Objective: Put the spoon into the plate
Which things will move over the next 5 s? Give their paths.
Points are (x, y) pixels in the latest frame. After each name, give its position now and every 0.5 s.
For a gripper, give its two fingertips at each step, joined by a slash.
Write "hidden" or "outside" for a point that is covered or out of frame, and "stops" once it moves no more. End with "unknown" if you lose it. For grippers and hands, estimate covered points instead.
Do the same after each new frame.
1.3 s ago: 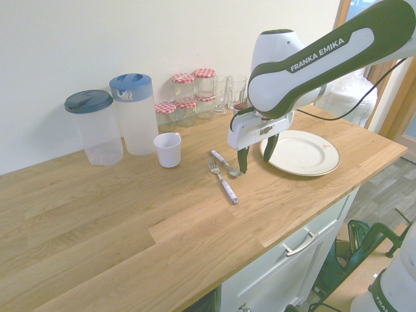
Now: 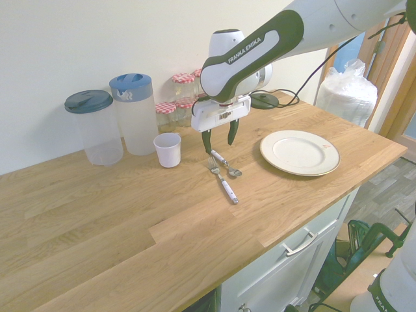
spoon with white handle: (226, 164) (226, 164) (226, 164) (226, 164) (229, 164) (230, 162) (237, 157) (261, 152) (286, 147) (301, 145) (296, 150)
gripper: (230, 142)/(211, 150) (234, 144)/(214, 151) (232, 147)/(212, 154) (231, 149)/(214, 155) (225, 151)/(215, 155) (221, 152)/(220, 152) (222, 137)/(221, 138) (257, 119)/(256, 119) (292, 127)/(291, 128) (291, 135)/(290, 136) (288, 138)/(286, 138)

